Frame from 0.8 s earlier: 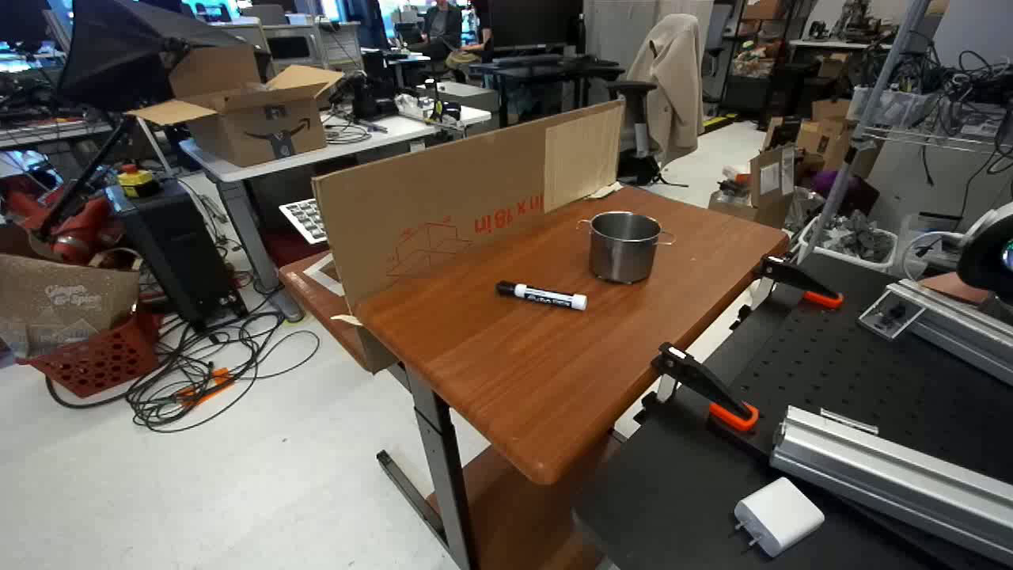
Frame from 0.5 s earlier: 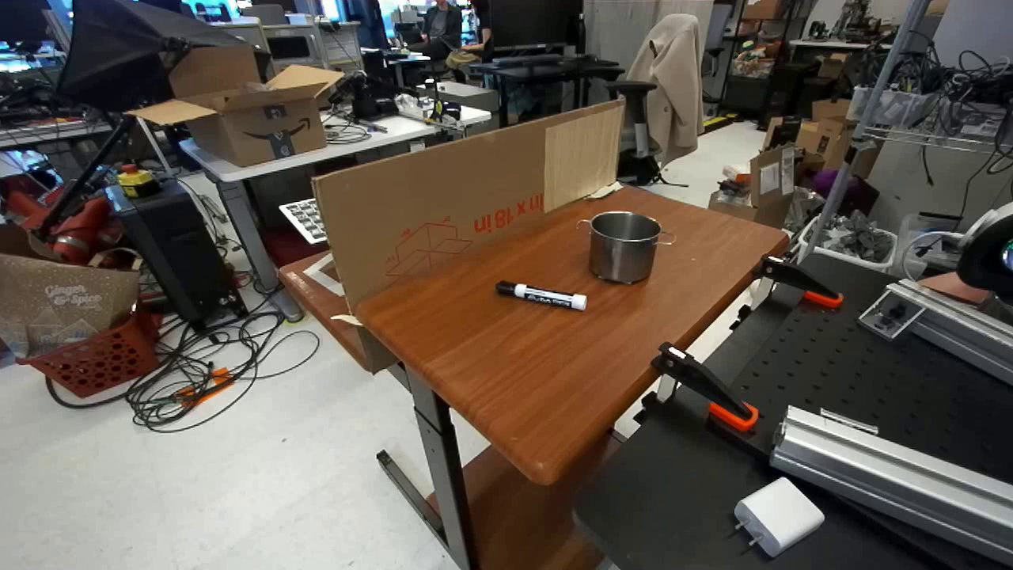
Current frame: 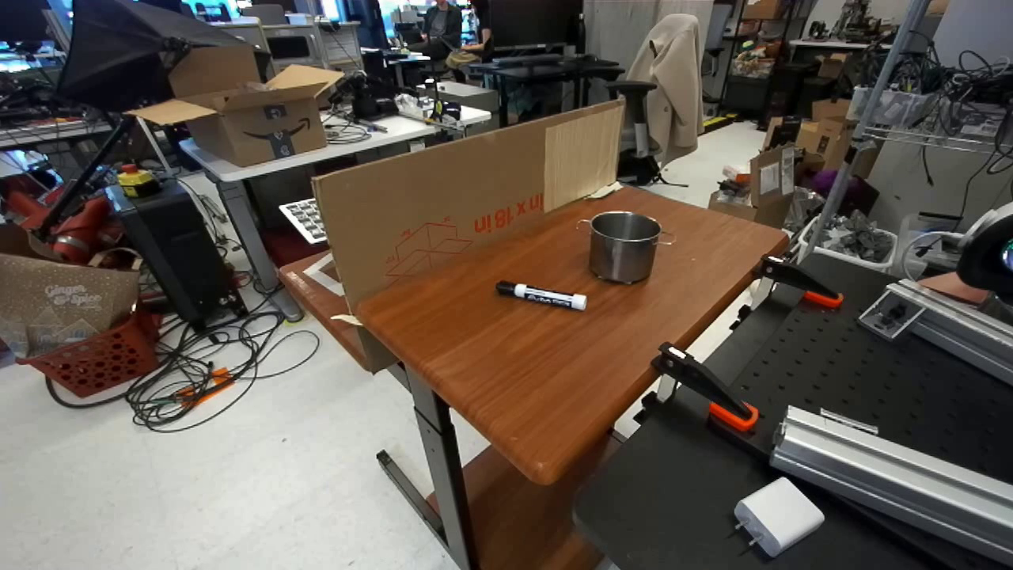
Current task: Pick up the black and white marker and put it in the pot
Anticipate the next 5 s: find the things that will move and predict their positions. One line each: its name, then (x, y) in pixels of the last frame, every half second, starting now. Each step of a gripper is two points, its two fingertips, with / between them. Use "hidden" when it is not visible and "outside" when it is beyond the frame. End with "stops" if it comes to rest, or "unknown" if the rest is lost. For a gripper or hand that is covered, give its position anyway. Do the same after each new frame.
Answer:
black and white marker: (541, 295) (541, 295) (541, 295) (541, 295) (541, 295) (541, 295) (541, 295) (542, 293) (544, 288) (538, 263) (538, 240)
gripper: outside outside (624, 84)/(564, 94) (577, 162)/(525, 178) (558, 206)/(515, 231) (557, 238)/(522, 270) (558, 261)/(531, 300) (549, 273)/(531, 302) (544, 282)/(538, 291) (534, 261)/(528, 269) (527, 231)/(520, 238)

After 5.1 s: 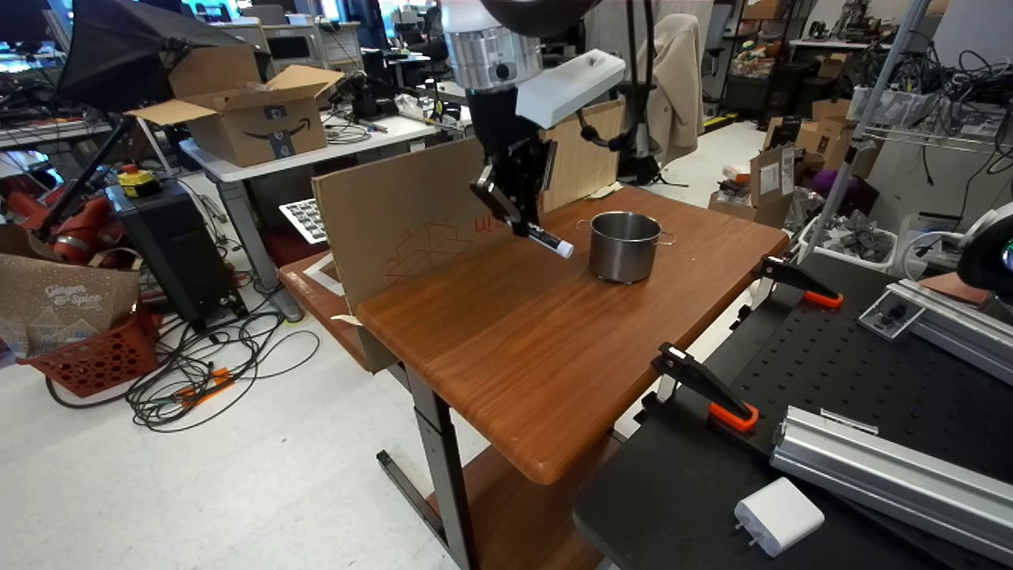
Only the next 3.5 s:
black and white marker: (540, 236) (574, 209) (609, 206) (622, 206) (624, 216) (623, 231) stops
gripper: (531, 226)/(523, 233) (565, 197)/(556, 202) (601, 191)/(592, 196) (615, 191)/(605, 196) (618, 202)/(608, 207) (616, 217)/(607, 222) (623, 206)/(590, 223) (627, 186)/(580, 209)

